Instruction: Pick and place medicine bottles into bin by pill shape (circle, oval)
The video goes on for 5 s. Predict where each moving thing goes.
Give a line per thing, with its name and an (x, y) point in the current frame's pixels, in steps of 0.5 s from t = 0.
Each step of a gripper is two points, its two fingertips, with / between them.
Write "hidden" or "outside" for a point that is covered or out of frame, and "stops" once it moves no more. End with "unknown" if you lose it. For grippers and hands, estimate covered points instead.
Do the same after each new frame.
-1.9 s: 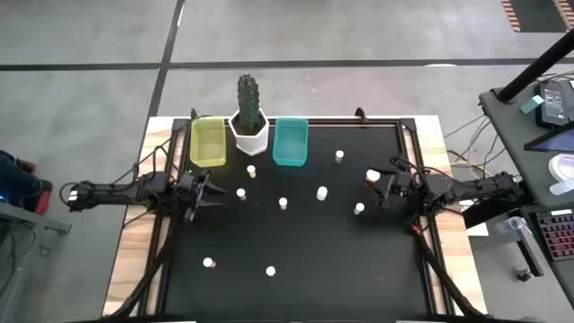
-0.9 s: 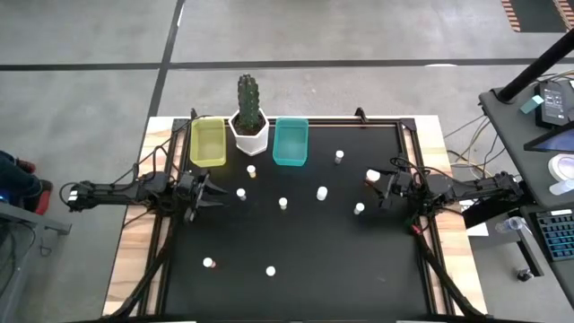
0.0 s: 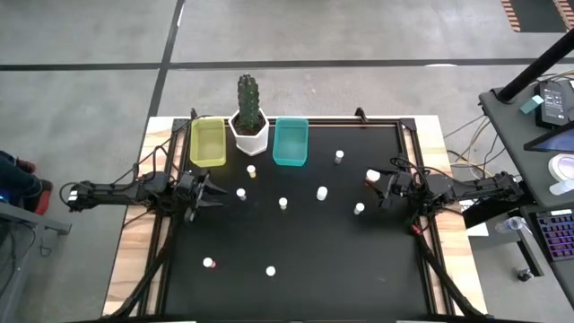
left gripper: (228, 192)/(223, 205) (228, 192)/(224, 205) (217, 181)/(213, 195) (206, 170)/(202, 186) (208, 162)/(207, 177) (210, 154)/(212, 169) (205, 144)/(212, 158) (197, 139)/(205, 152) (191, 138)/(198, 150) stops
right gripper: (369, 168)/(364, 181) (369, 168)/(364, 181) (369, 167)/(365, 178) (369, 166)/(366, 174) (370, 157)/(367, 165) (372, 147)/(367, 157) (357, 147)/(351, 157) (339, 144)/(330, 154) (328, 138)/(318, 148) (336, 138)/(326, 151) (342, 141)/(331, 154)

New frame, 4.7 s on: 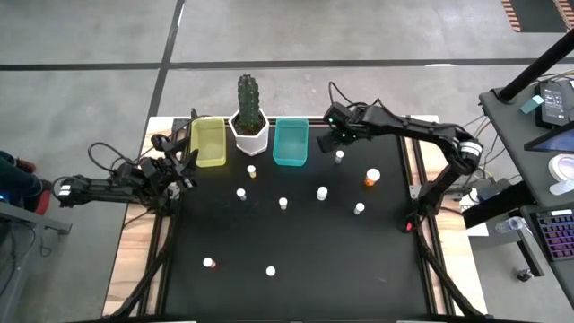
right gripper: (342, 137)/(331, 151) (343, 143)/(332, 156) (344, 149)/(332, 161) (342, 155)/(335, 162) (338, 145)/(332, 150) (330, 126)/(324, 132) (322, 118)/(317, 123) (309, 119)/(303, 124) (304, 118)/(298, 123) (300, 124)/(294, 129) (297, 130)/(291, 135)

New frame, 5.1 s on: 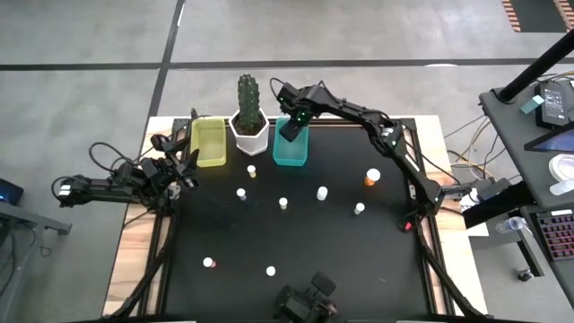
left gripper: (191, 138)/(199, 150) (191, 138)/(199, 150) (191, 138)/(199, 150) (193, 138)/(201, 150) (198, 140)/(205, 153) (214, 152)/(215, 167) (231, 163)/(228, 178) (249, 193)/(244, 210) (230, 240)/(216, 252) (220, 258)/(203, 269) (218, 259)/(202, 271)
right gripper: (296, 131)/(291, 136) (296, 131)/(290, 136) (300, 128)/(287, 138) (303, 139)/(290, 151) (307, 168)/(300, 184) (313, 177)/(311, 193) (328, 173)/(327, 189) (342, 169)/(341, 185) (345, 169)/(343, 184) stops

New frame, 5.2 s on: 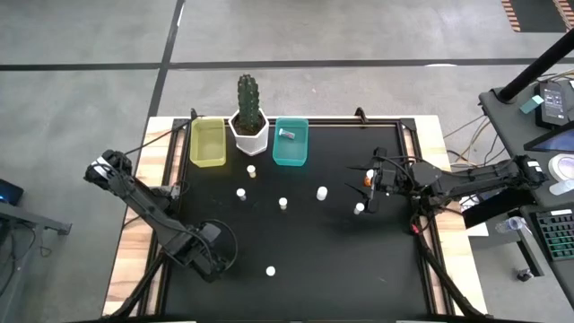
left gripper: (218, 259)/(202, 271) (216, 260)/(204, 270) (215, 261)/(205, 269) (213, 262)/(207, 267) (226, 235)/(221, 241) (217, 184)/(217, 191) (204, 145)/(208, 151) (204, 131)/(209, 135) stops

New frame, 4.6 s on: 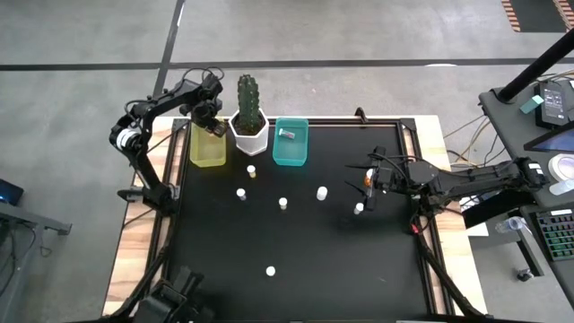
left gripper: (205, 130)/(212, 135) (204, 129)/(213, 135) (201, 127)/(216, 136) (197, 124)/(214, 134) (211, 130)/(224, 142) (230, 140)/(236, 154) (240, 147)/(242, 162) (237, 151)/(237, 167) (234, 153)/(233, 169) stops
right gripper: (345, 165)/(344, 180) (345, 165)/(344, 180) (345, 165)/(344, 180) (345, 165)/(344, 180) (345, 164)/(344, 179) (345, 163)/(343, 176) (339, 163)/(336, 176) (324, 165)/(320, 178) (318, 171)/(315, 186) (318, 180)/(316, 197) (323, 186)/(321, 203)

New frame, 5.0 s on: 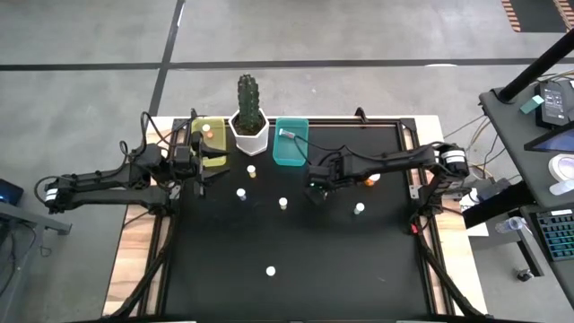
white medicine bottle: (322, 193) hidden hidden hidden hidden hidden hidden hidden hidden (298, 134) (298, 135)
right gripper: (323, 186)/(321, 203) (323, 188)/(321, 203) (323, 191)/(321, 199) (322, 186)/(320, 194) (311, 170)/(309, 178) (299, 153)/(295, 160) (295, 140)/(290, 147) (297, 137)/(292, 143) (299, 134)/(294, 140) stops

